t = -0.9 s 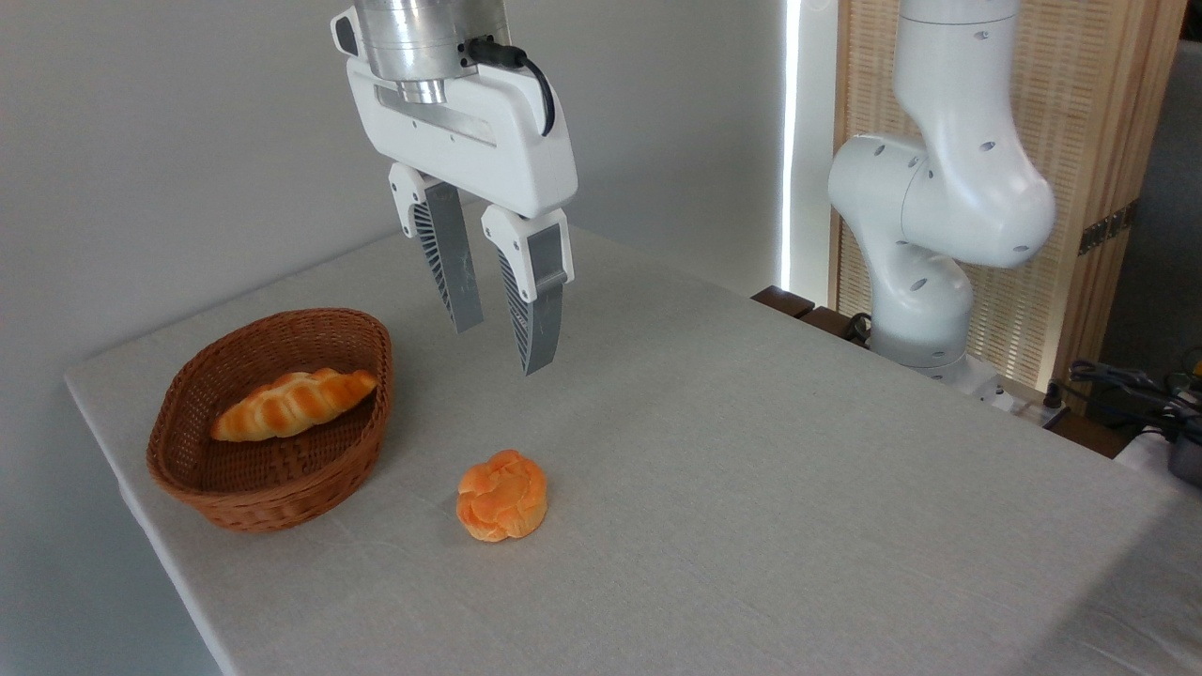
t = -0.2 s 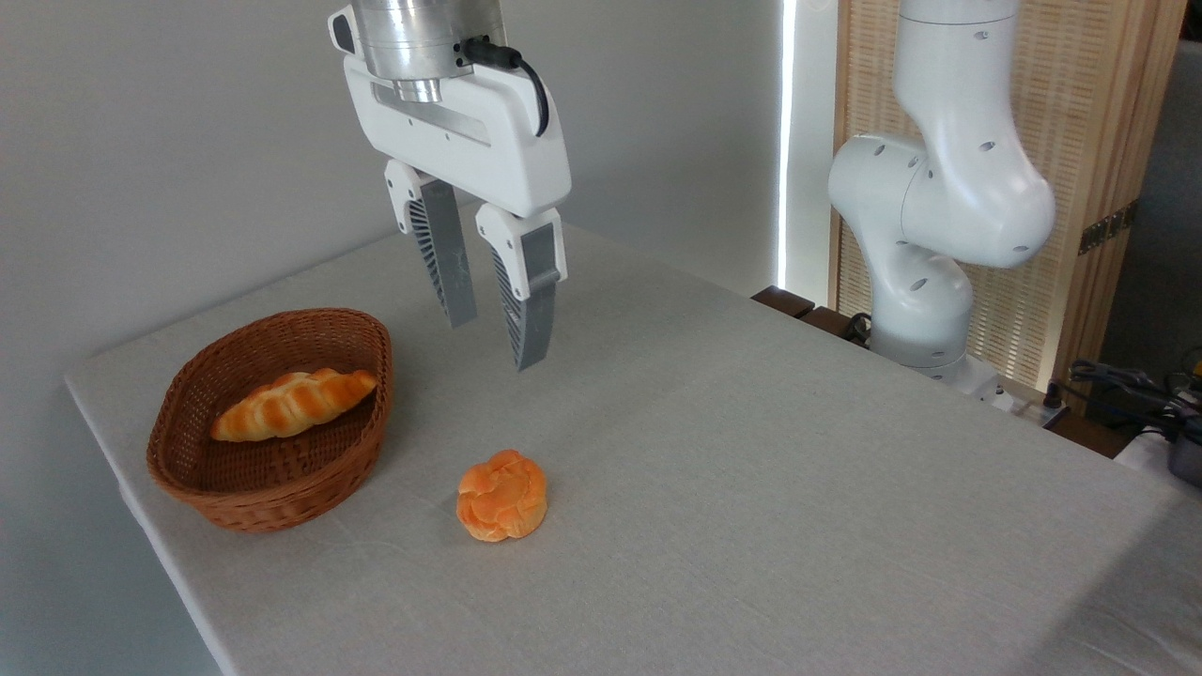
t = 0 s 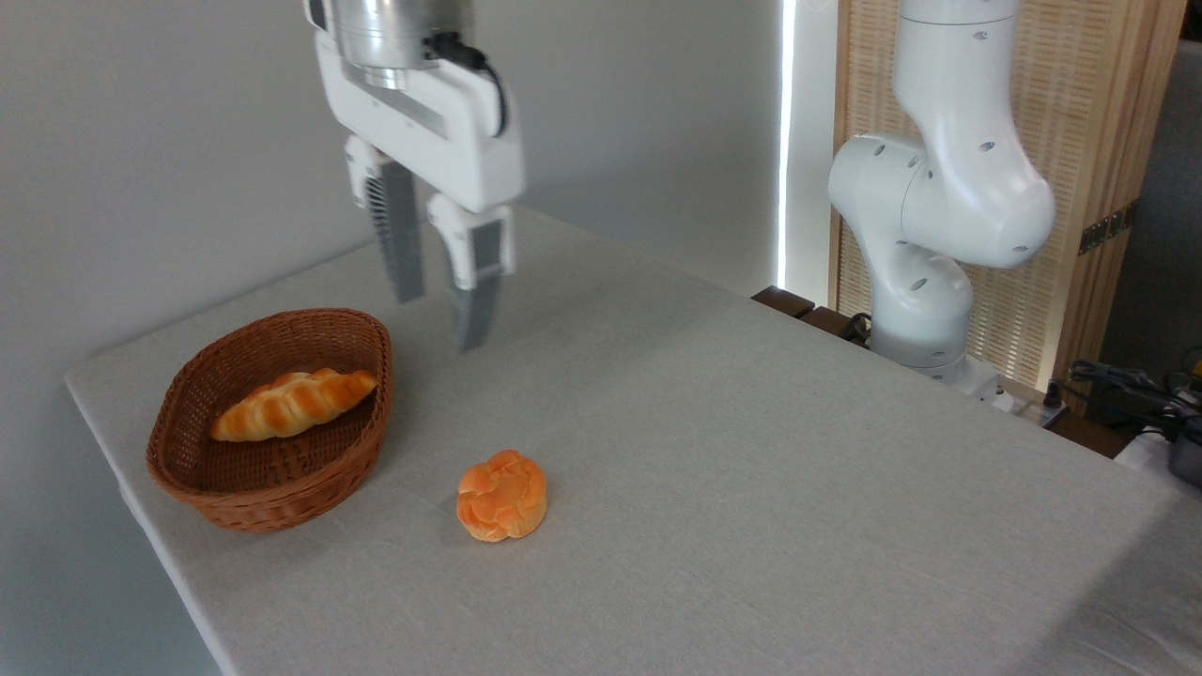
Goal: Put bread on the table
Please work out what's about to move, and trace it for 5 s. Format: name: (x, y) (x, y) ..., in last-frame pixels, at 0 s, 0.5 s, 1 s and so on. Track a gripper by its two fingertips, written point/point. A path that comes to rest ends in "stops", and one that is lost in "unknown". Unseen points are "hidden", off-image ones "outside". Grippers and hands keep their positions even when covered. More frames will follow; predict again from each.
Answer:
long croissant bread: (293, 404) (293, 404) (293, 404) (291, 402) (287, 400) (287, 398) (274, 391) (351, 325) (513, 334) (548, 361) (567, 377)
robot gripper: (411, 299)/(471, 347) (280, 299)/(314, 353) (299, 362)/(327, 409) (285, 374)/(315, 418) (269, 383)/(300, 424) (274, 391)/(297, 415) (257, 379)/(280, 406) (340, 317)/(361, 338) (501, 330)/(513, 353) (532, 357)/(545, 381) (435, 314)/(462, 357)

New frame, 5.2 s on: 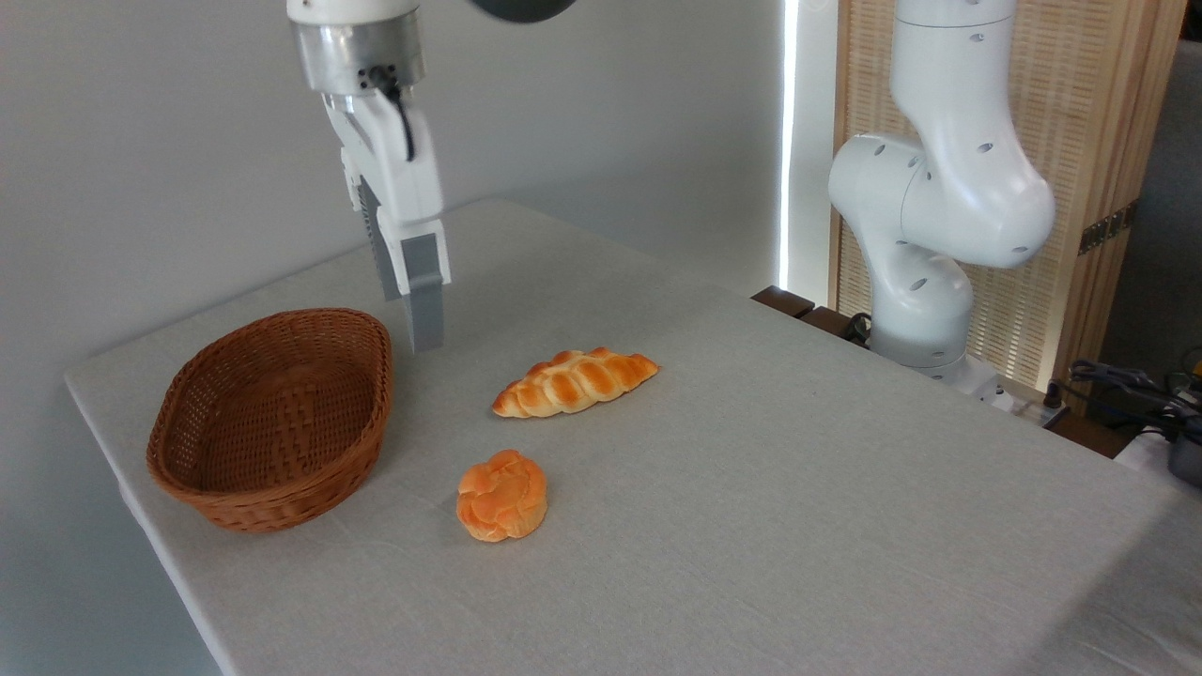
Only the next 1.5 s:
robot gripper: (396, 297)/(428, 347) (419, 291)/(464, 340) (442, 302)/(499, 353) (449, 307)/(509, 356)

